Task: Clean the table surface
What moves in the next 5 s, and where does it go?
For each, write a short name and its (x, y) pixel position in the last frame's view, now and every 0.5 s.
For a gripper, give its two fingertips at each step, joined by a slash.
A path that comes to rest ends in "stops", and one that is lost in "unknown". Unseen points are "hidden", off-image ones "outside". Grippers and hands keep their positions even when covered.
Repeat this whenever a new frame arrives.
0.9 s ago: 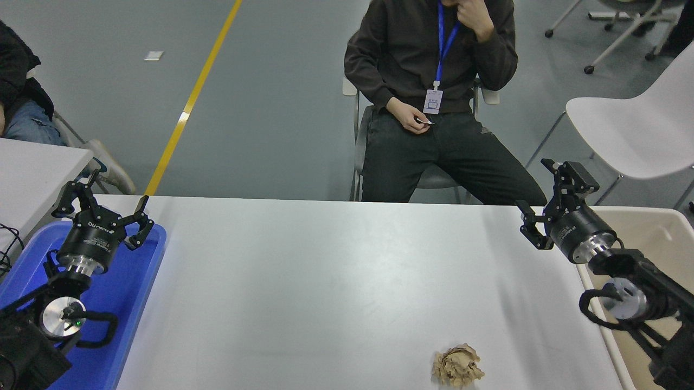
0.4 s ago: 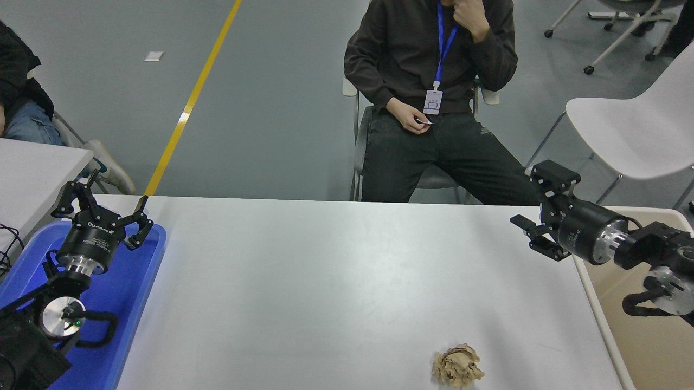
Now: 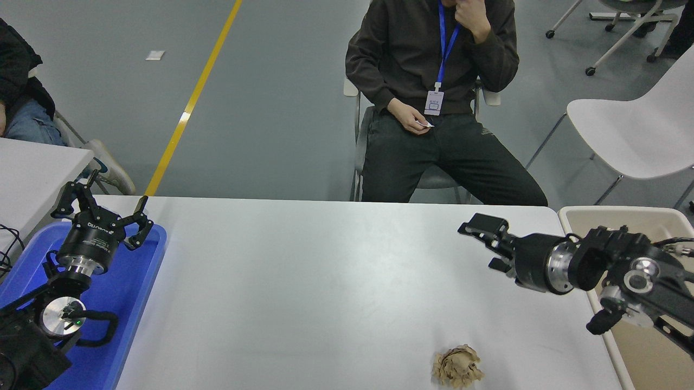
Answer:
crumpled brown paper ball: (458, 366) (458, 366) (458, 366) (458, 366) (455, 366) (452, 362) (447, 352) (443, 338) (461, 306) (494, 264) (550, 223)
robot's right gripper: (459, 225)/(485, 257) (449, 328)/(493, 339) (442, 366)/(487, 370) (432, 365)/(476, 366) (425, 364)/(468, 364) (419, 361)/(459, 361) (433, 355)/(433, 355) (431, 346)/(431, 346) (448, 314)/(448, 314) (482, 268)/(482, 268) (532, 227)/(532, 227)

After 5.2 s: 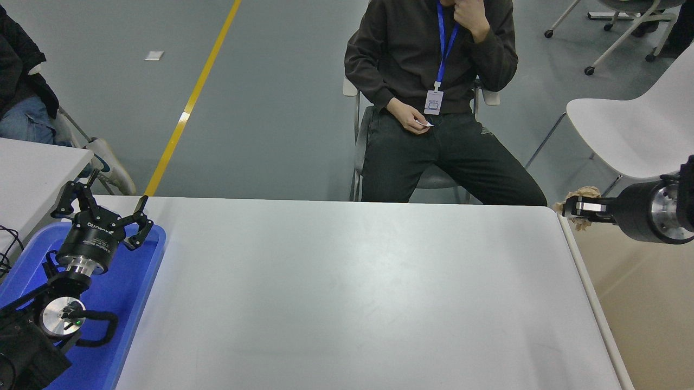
crumpled brown paper ball: (580, 208) (632, 206) (670, 224) (693, 247) (690, 272) (679, 274) (673, 276) (674, 276) hidden hidden hidden
robot's right gripper: (561, 213)/(561, 213) (618, 208)/(618, 208) (671, 222)/(671, 222) outside (691, 271)/(691, 271) (668, 272)/(668, 272) (655, 269)/(662, 273) (644, 262)/(690, 287) (657, 259)/outside (659, 226)/(676, 267) (638, 173)/(623, 213)

